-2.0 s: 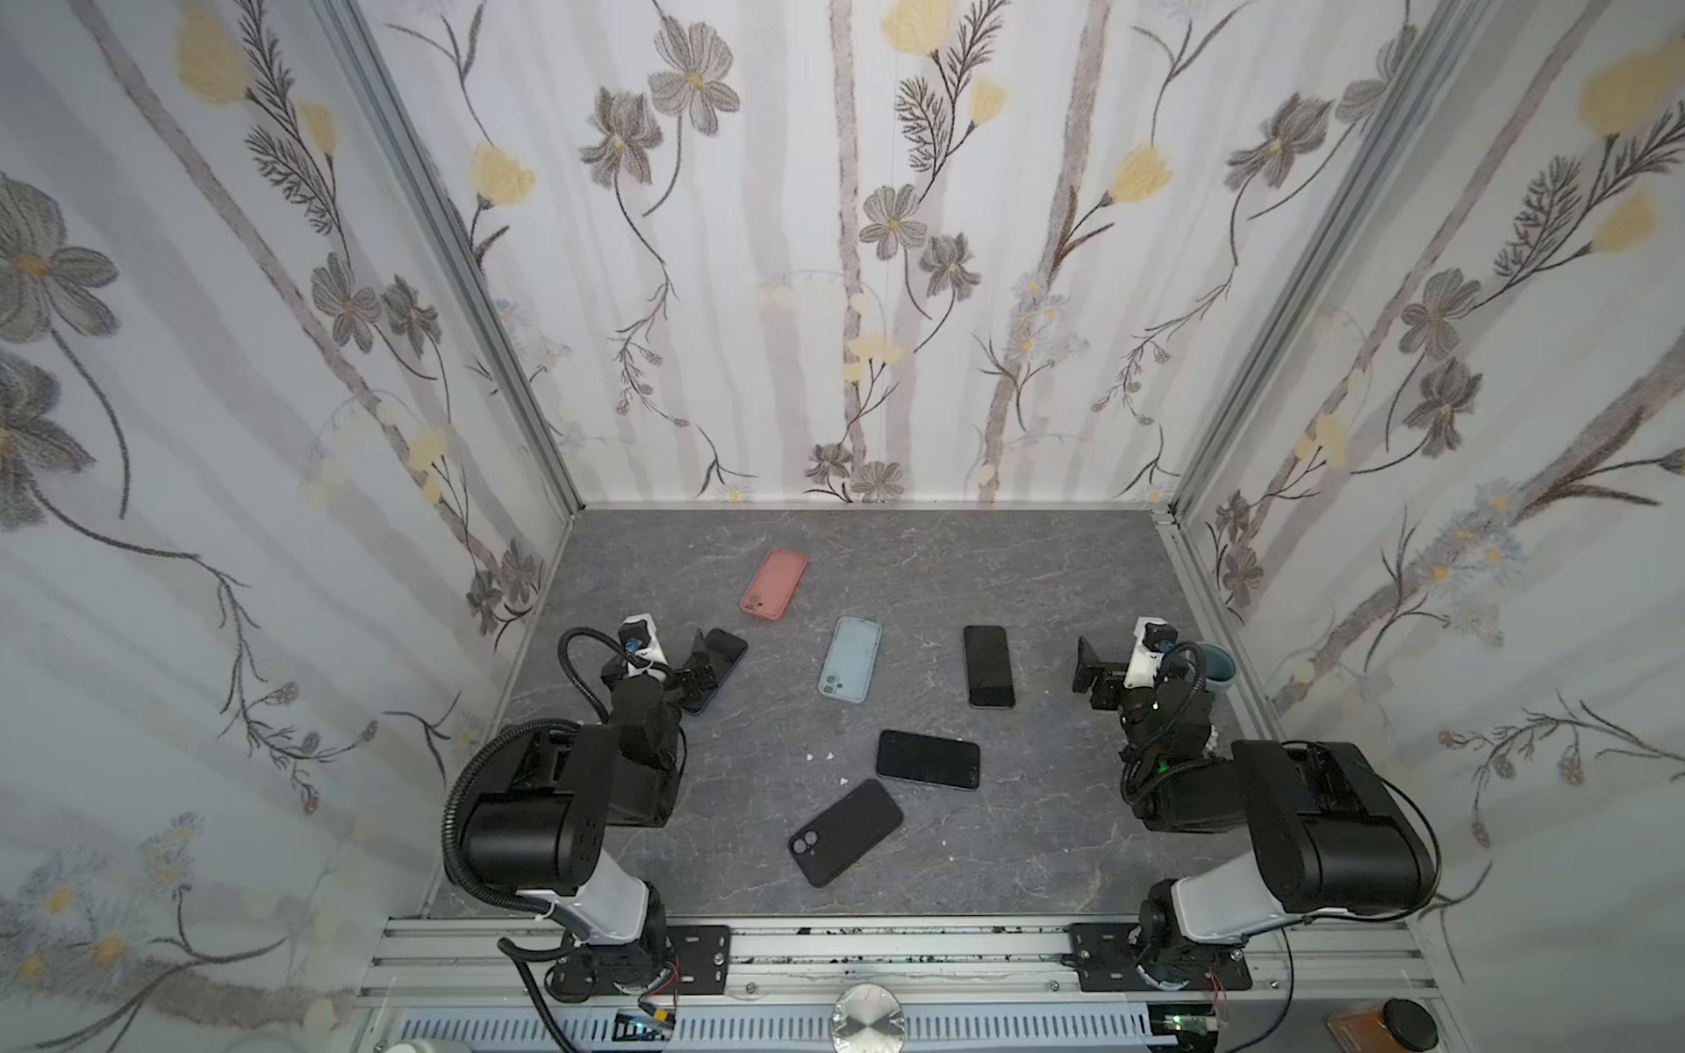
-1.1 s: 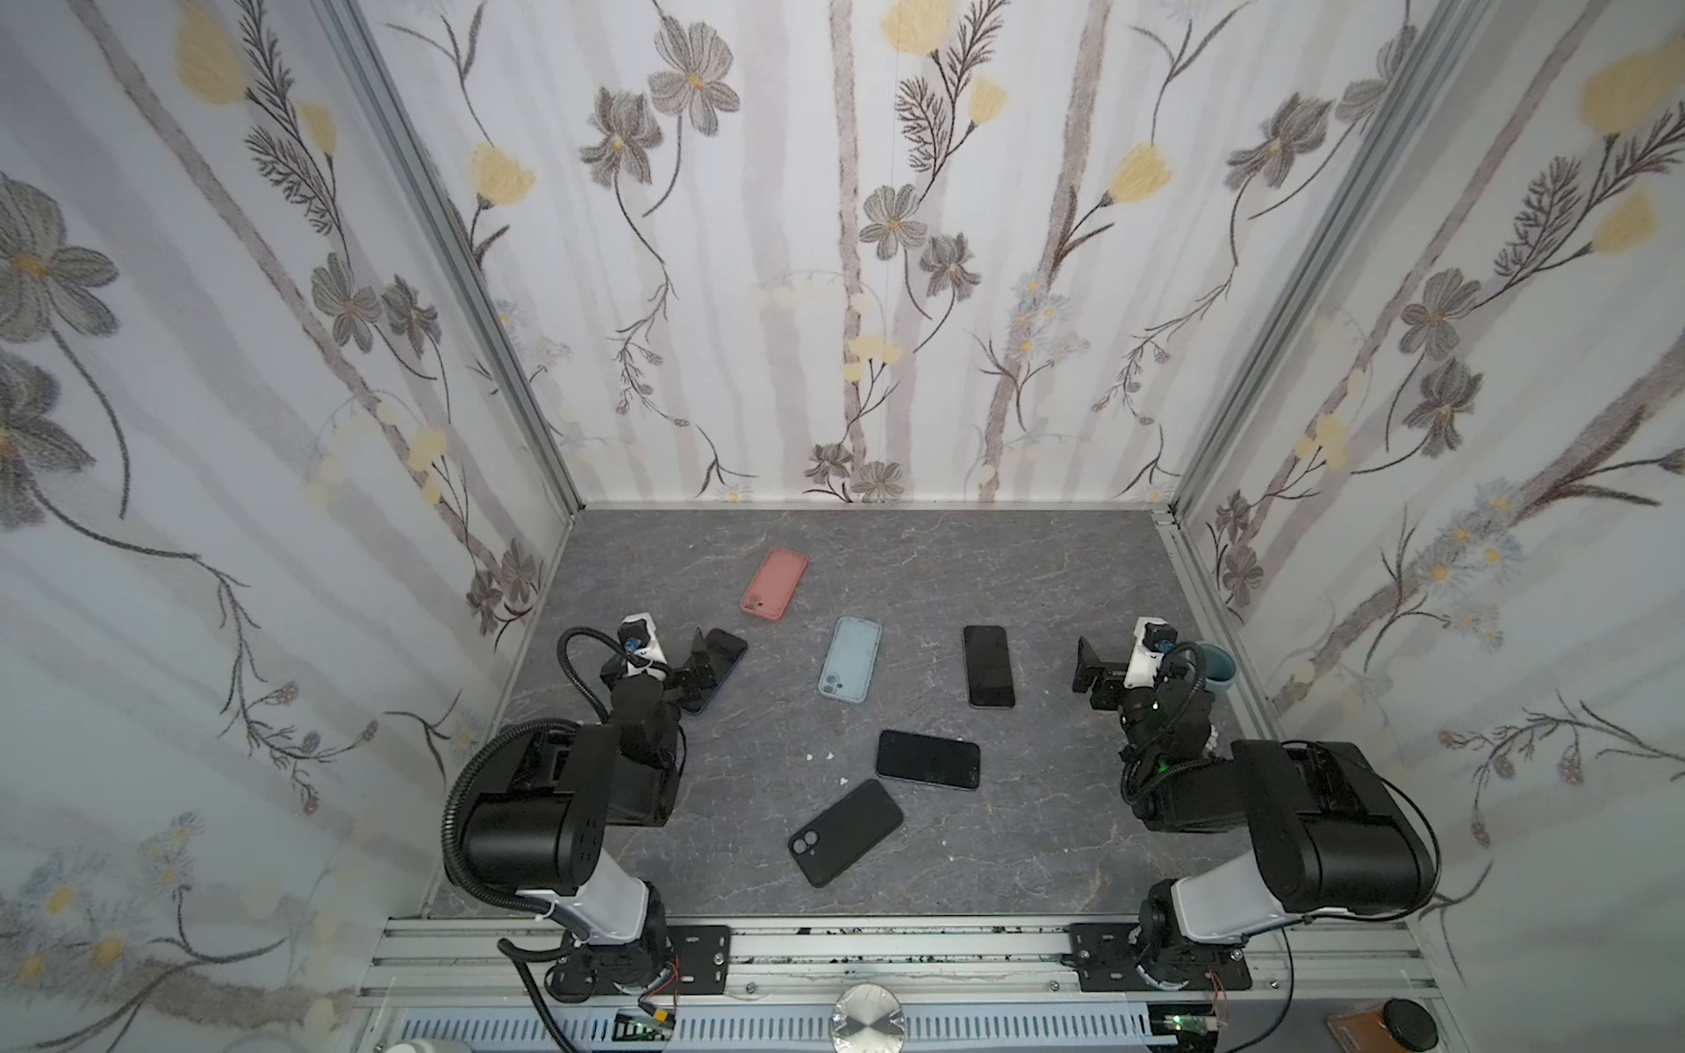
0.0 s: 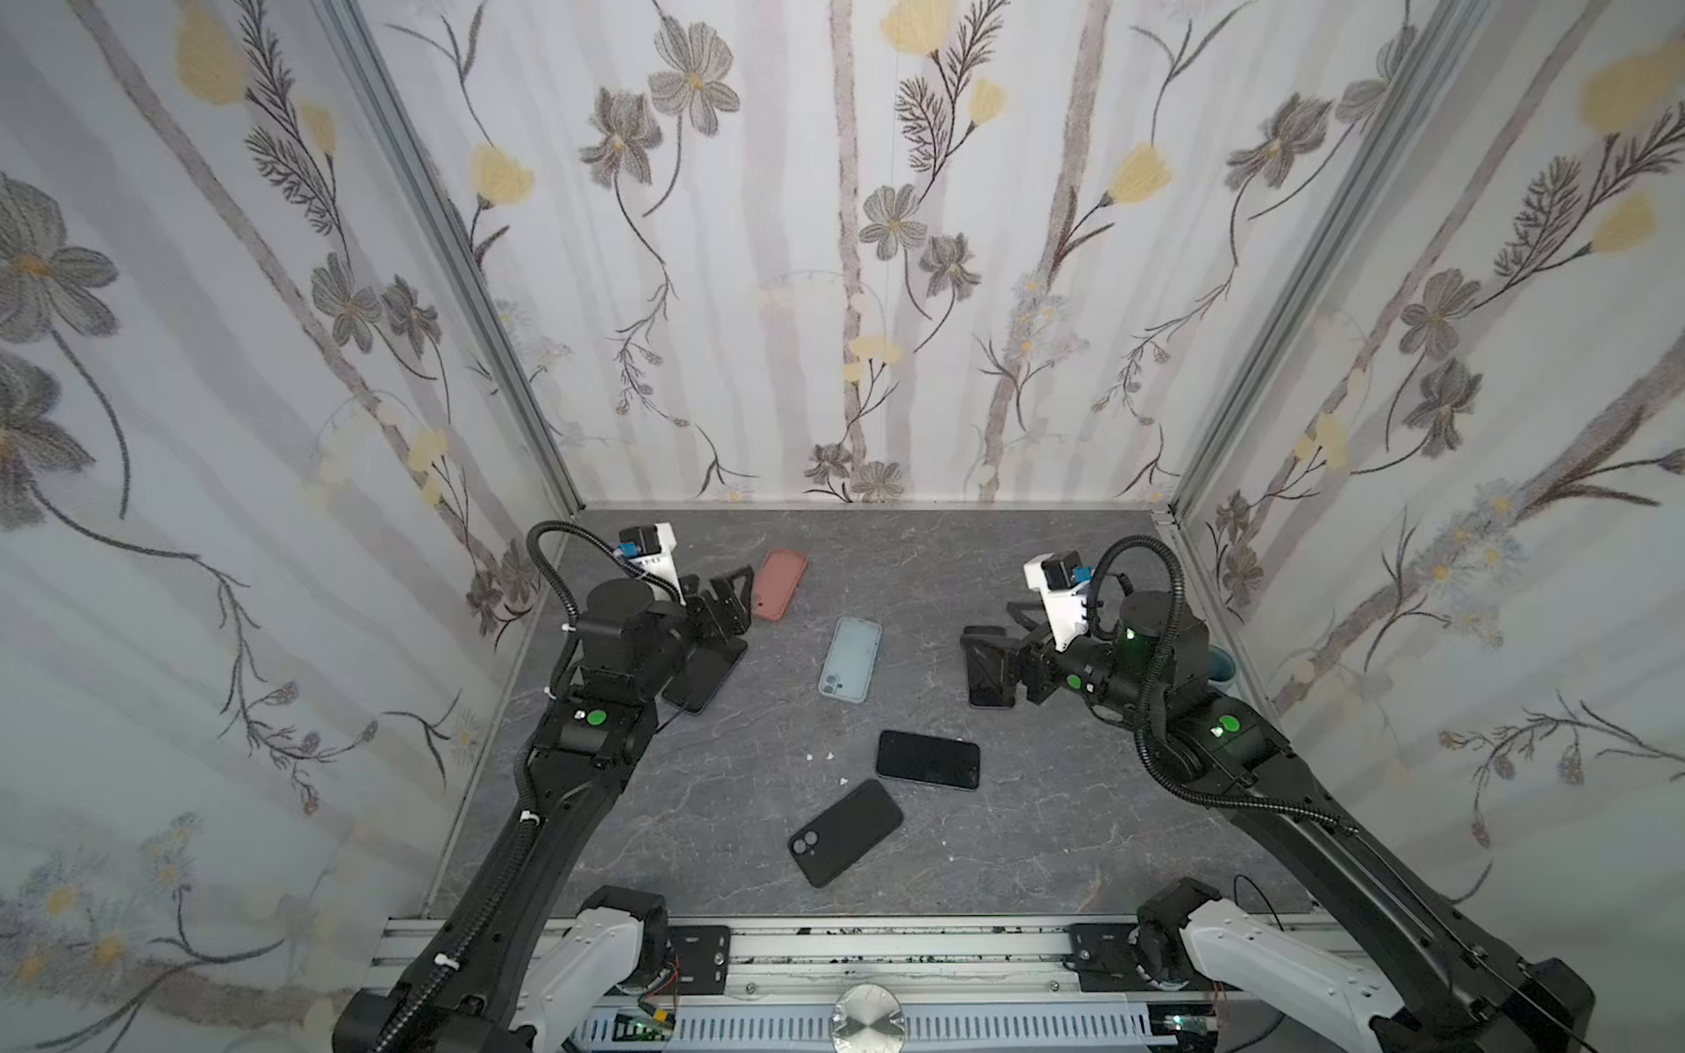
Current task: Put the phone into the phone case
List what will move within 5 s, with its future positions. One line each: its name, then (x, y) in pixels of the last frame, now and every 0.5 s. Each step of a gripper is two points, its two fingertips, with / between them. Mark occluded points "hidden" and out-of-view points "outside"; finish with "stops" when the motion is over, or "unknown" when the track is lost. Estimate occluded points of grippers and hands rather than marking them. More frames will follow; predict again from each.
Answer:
robot's left gripper: (697, 580)/(749, 571) (790, 685)/(829, 719) (809, 705)/(845, 771) (802, 713)/(838, 781) (798, 709)/(836, 776) (790, 698)/(831, 766) (788, 698)/(830, 764) (790, 702)/(831, 767) (791, 702)/(831, 766) (788, 697)/(831, 760) (785, 694)/(830, 752)
robot's right gripper: (962, 641)/(1004, 610) (932, 739)/(959, 671) (955, 773)/(963, 698) (952, 792)/(956, 720) (948, 791)/(953, 720) (946, 795)/(951, 725) (941, 802)/(946, 735) (934, 788)/(940, 725) (936, 789)/(940, 727) stops

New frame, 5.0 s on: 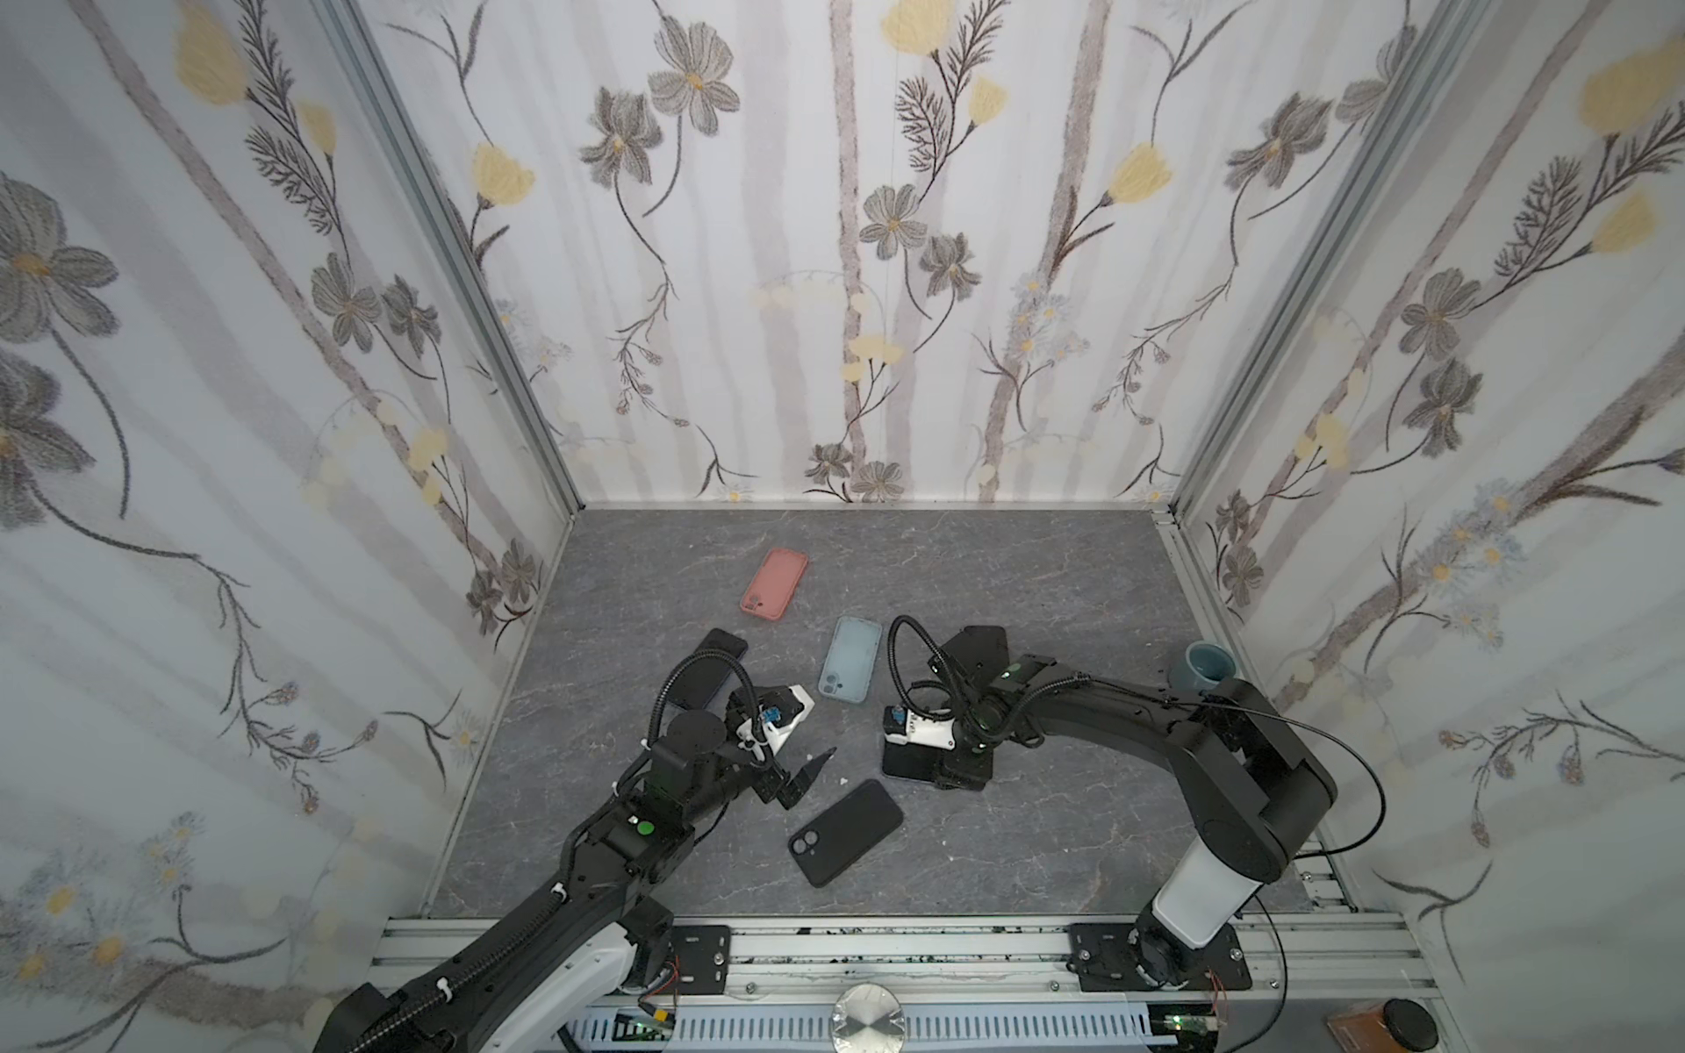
black smartphone: (932, 761) (938, 741) (932, 724) (925, 708) (913, 685) (899, 614) (881, 548) (906, 559) (914, 570) (913, 583) (909, 616)
robot's left gripper: (785, 692)/(831, 748) (802, 651)/(854, 677) (863, 675)/(890, 673) (883, 689)/(885, 689) (876, 670)/(879, 670) (861, 613)/(864, 613) (833, 562)/(835, 563) (846, 571)/(847, 574) (850, 579)/(851, 581) (851, 579)/(851, 582) (766, 551)/(800, 563)
robot's right gripper: (940, 783)/(944, 740) (941, 758)/(947, 712) (927, 728)/(937, 679) (917, 731)/(927, 681) (909, 711)/(931, 646) (931, 630)/(985, 567) (1005, 524)/(1025, 504) (979, 538)/(984, 522) (972, 564)/(971, 555) (973, 569)/(972, 566) (988, 553)/(988, 551)

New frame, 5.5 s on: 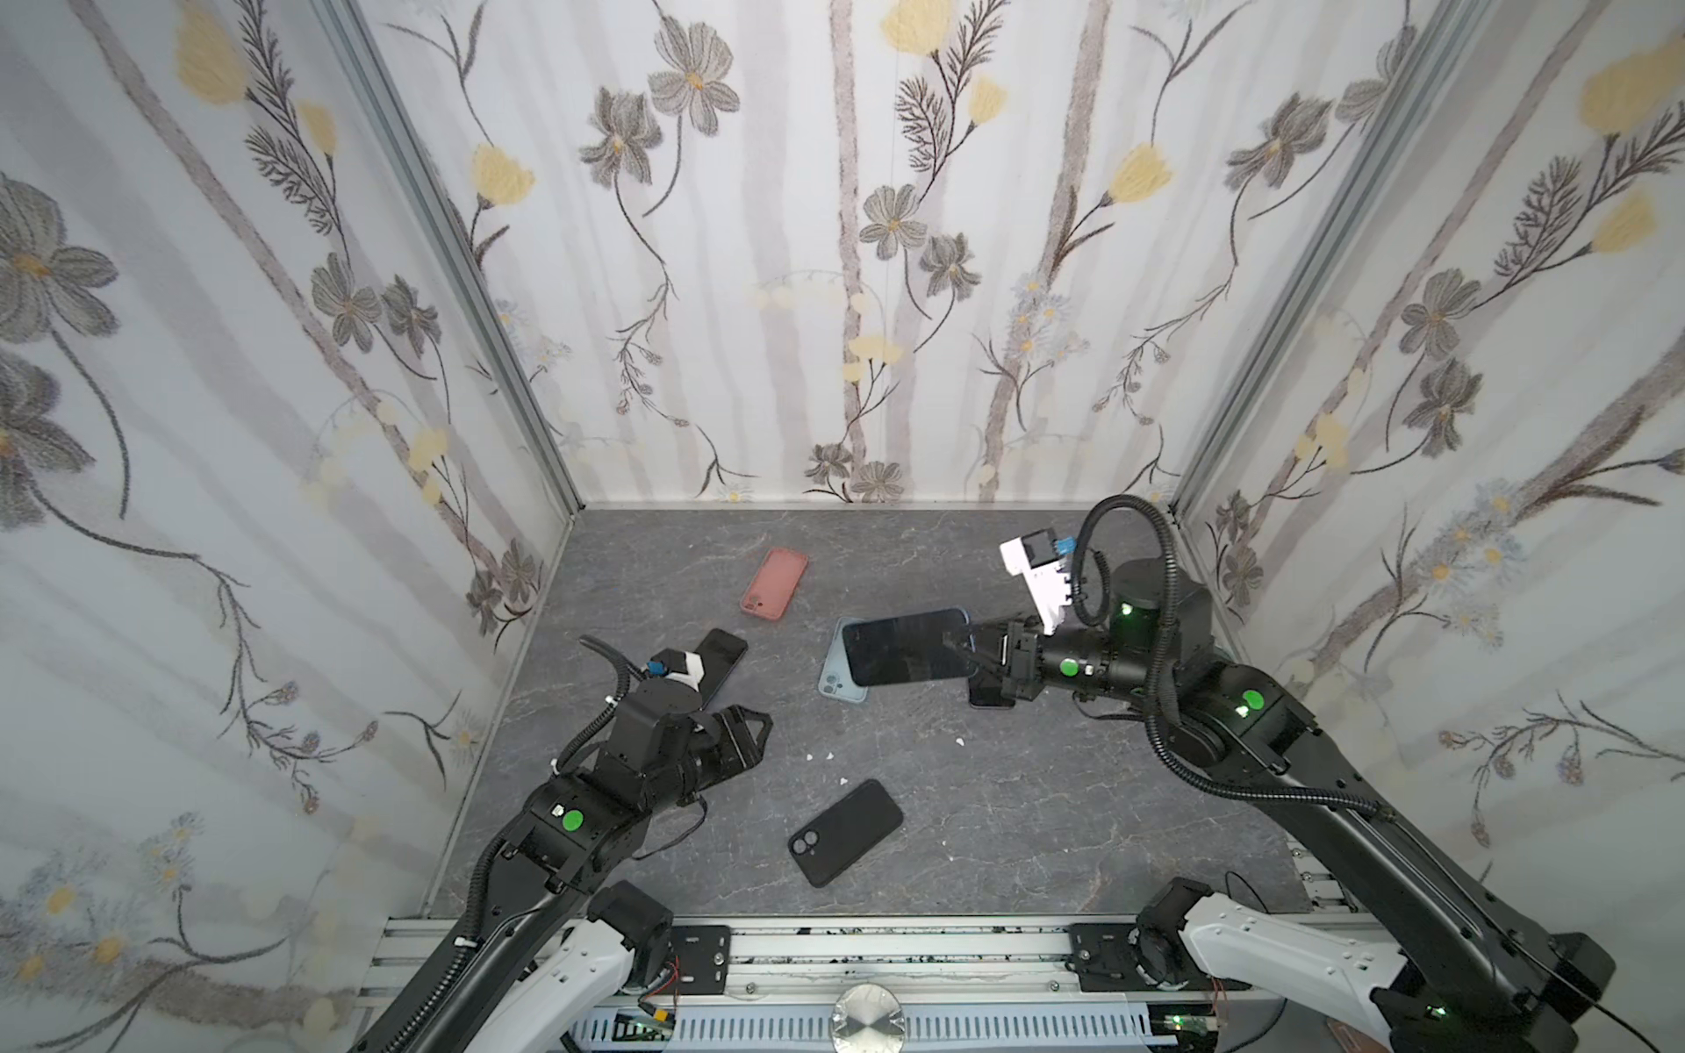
black smartphone: (906, 648) (895, 779) (890, 784) (902, 783) (928, 769) (920, 771) (897, 780) (896, 784) stops
black phone case: (845, 832) (845, 832) (845, 832) (852, 826) (882, 801) stops
robot's left gripper: (741, 736)/(771, 722) (757, 822)/(784, 807) (778, 855)/(806, 842) (800, 853)/(821, 840) (838, 802)/(861, 786) (834, 785)/(858, 771) (833, 801)/(853, 789) stops
robot's right gripper: (944, 638)/(946, 636) (917, 764)/(920, 764) (903, 772)/(907, 772) (914, 768)/(917, 768) (962, 746)/(965, 747) (952, 753)/(956, 753) (910, 758)/(913, 758) (916, 768)/(918, 768) (922, 773)/(924, 774) stops

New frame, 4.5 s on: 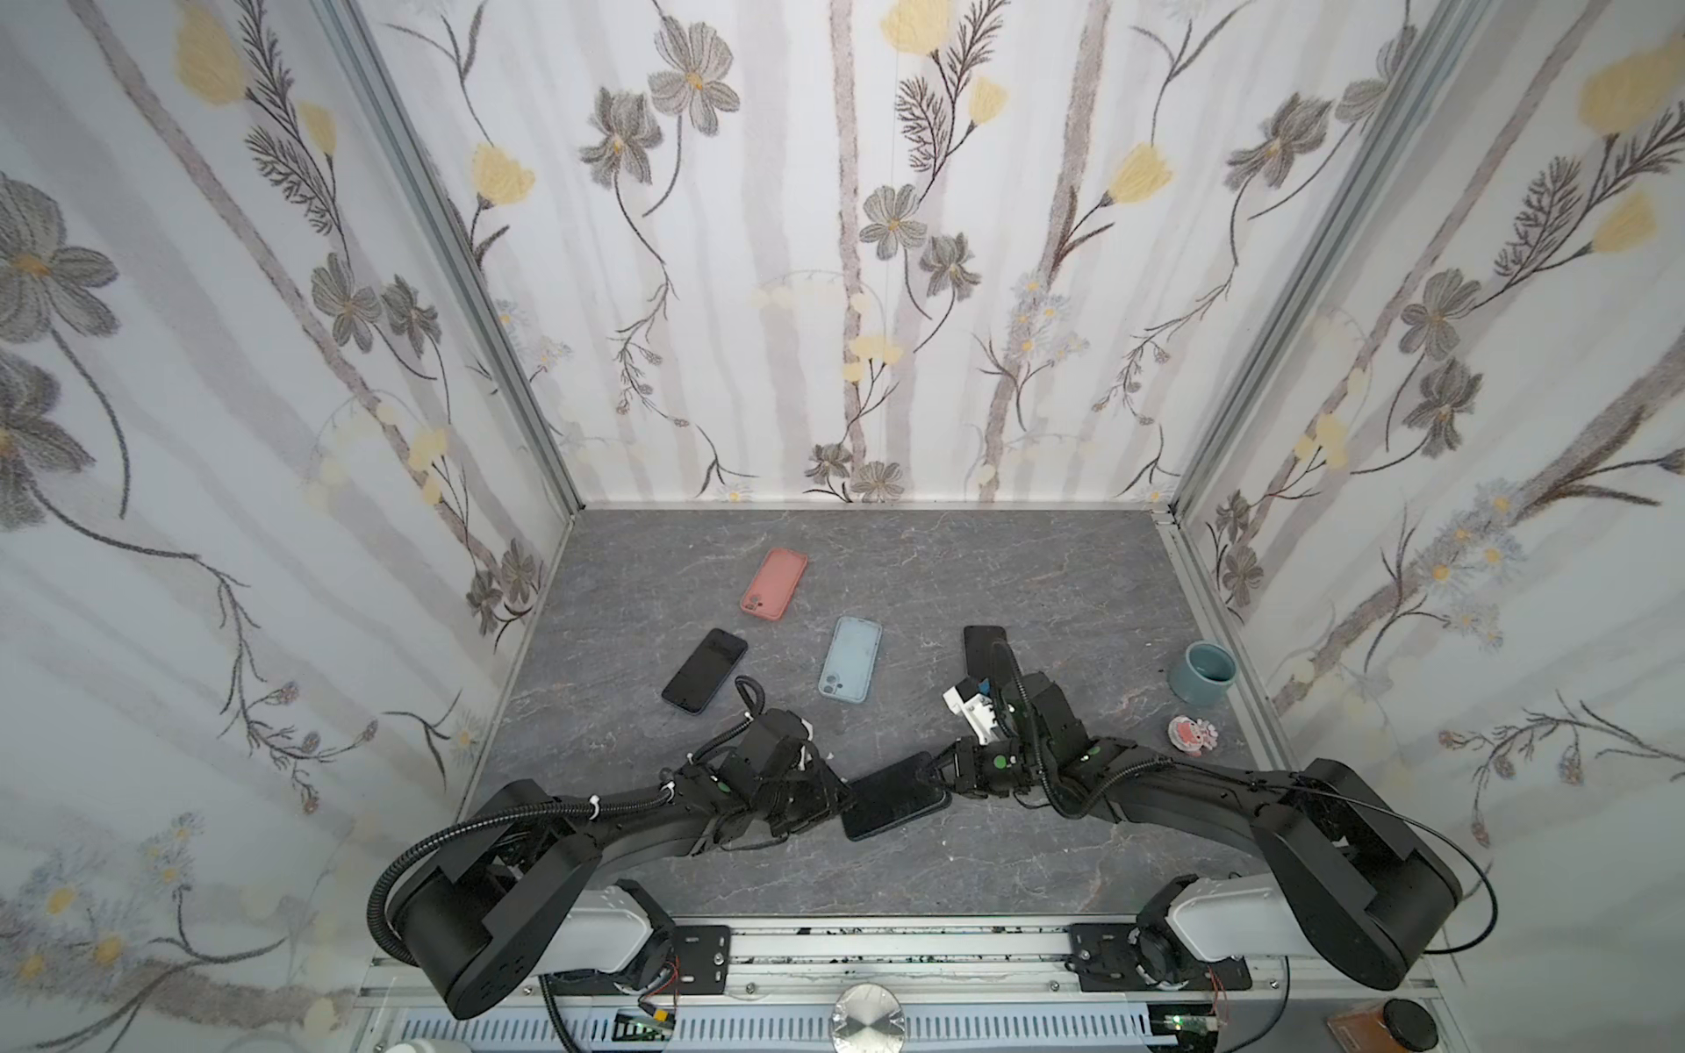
robot's left gripper: (839, 807)/(855, 798) (834, 806)/(851, 798) (832, 805)/(848, 798) (833, 808)/(846, 802) (832, 809)/(845, 804) (839, 811)/(851, 806) (835, 810)/(845, 806) (829, 815)/(849, 809) (834, 837)/(853, 833) (844, 840)/(857, 838) (849, 839)/(855, 838)
robot's right gripper: (920, 782)/(922, 782) (923, 781)/(927, 782) (938, 783)/(954, 785) (933, 788)/(942, 789) (950, 789)/(963, 790) (942, 799)/(949, 799) stops

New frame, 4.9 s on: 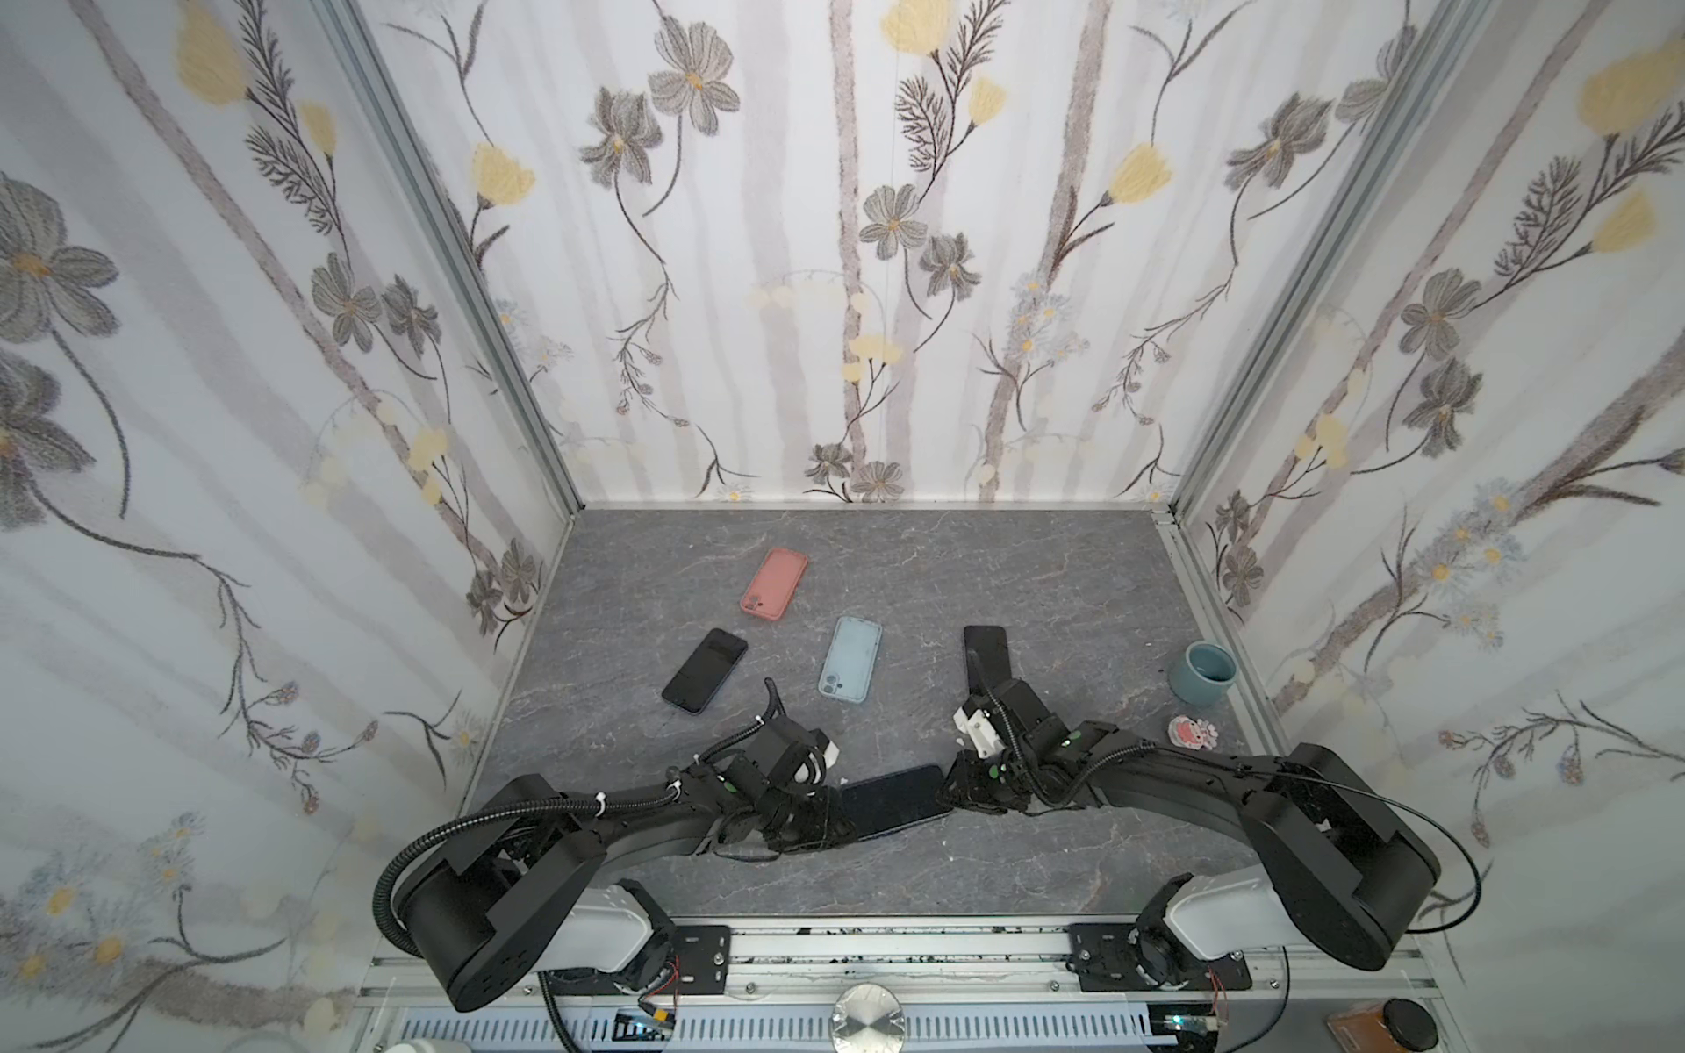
robot's left gripper: (848, 840)/(855, 839) (833, 803)/(852, 800) (829, 804)/(845, 801) (837, 810)/(847, 807) (833, 811)/(841, 809) (832, 812)/(840, 810) (832, 814)/(840, 812) (832, 810)/(841, 808) (814, 796)/(833, 792) stops
robot's right gripper: (936, 800)/(948, 802) (937, 794)/(953, 796) (941, 799)/(951, 800) (938, 801)/(943, 801) (938, 800)/(947, 800) (943, 804)/(948, 804) (947, 811)/(949, 811) (940, 794)/(948, 793) (925, 766)/(933, 764) stops

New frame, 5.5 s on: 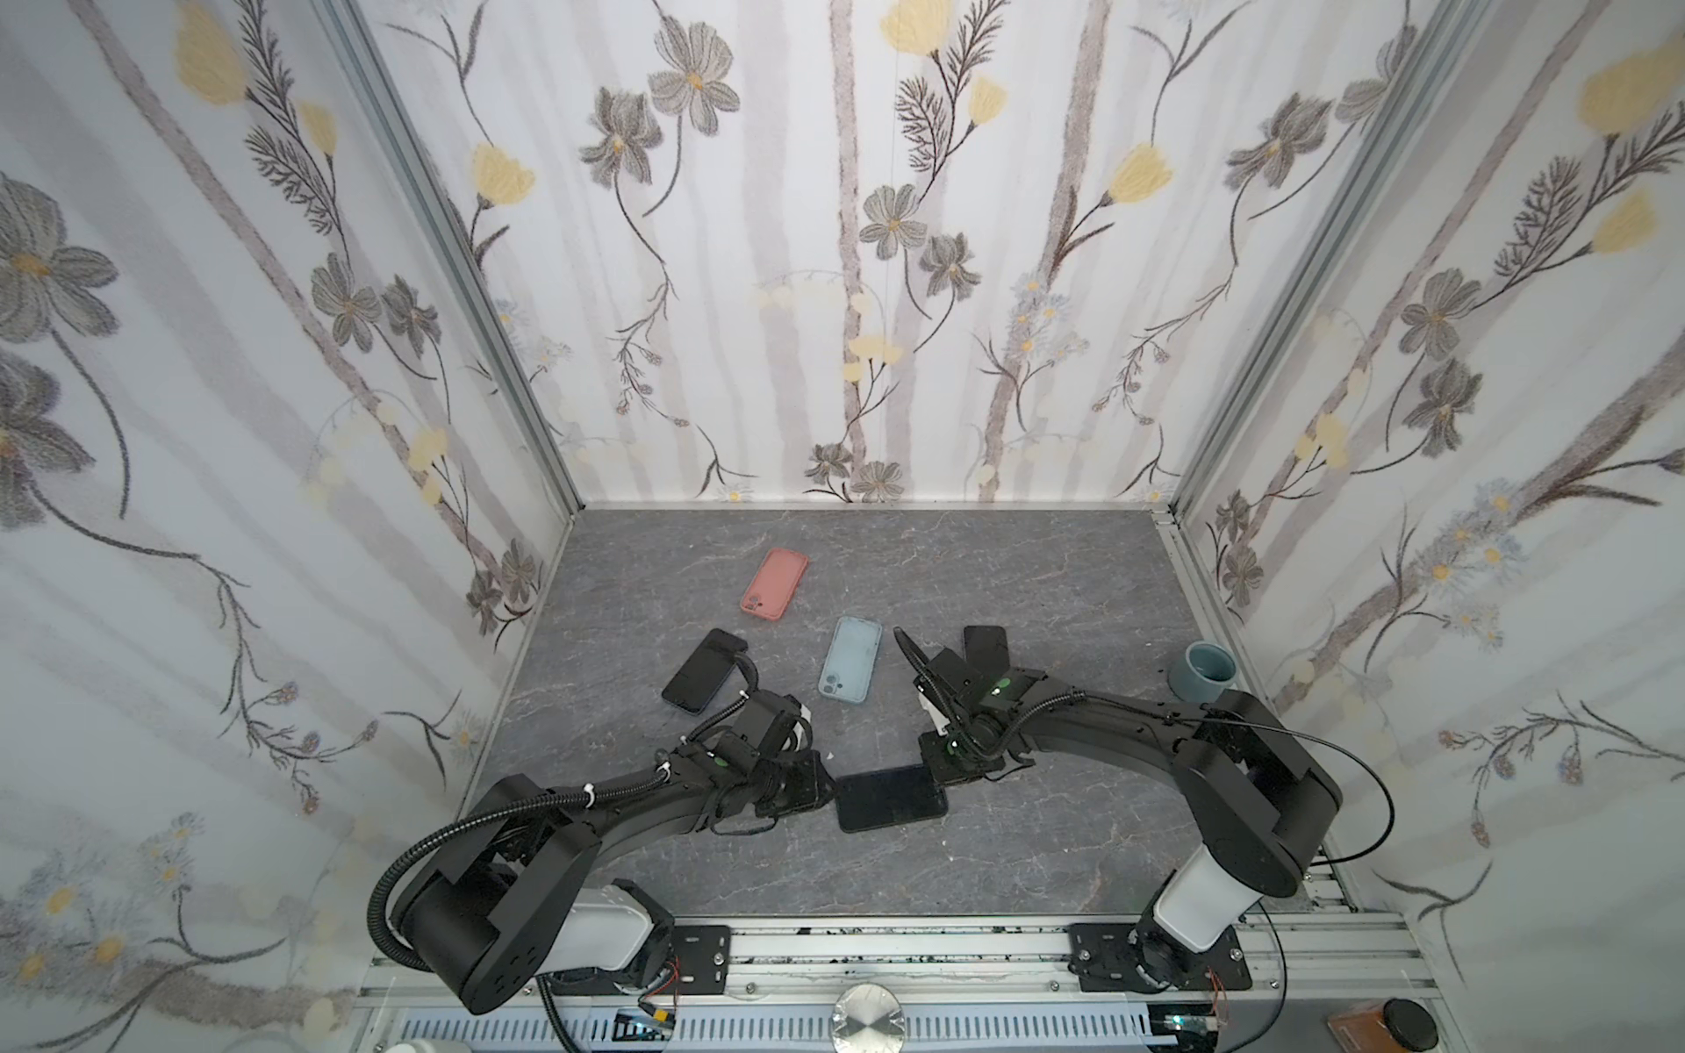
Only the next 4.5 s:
robot's left gripper: (825, 794)/(837, 790) (826, 795)/(838, 791) (834, 739)/(849, 738) (783, 662)/(840, 704) (773, 712)/(813, 783) (778, 740)/(810, 813) stops
robot's right gripper: (935, 775)/(941, 774) (936, 776)/(941, 775) (915, 717)/(926, 713) (907, 707)/(932, 666) (897, 813)/(897, 737) (897, 827)/(893, 758) (899, 831)/(894, 766) (897, 829)/(893, 775) (905, 829)/(902, 779) (921, 833)/(924, 783)

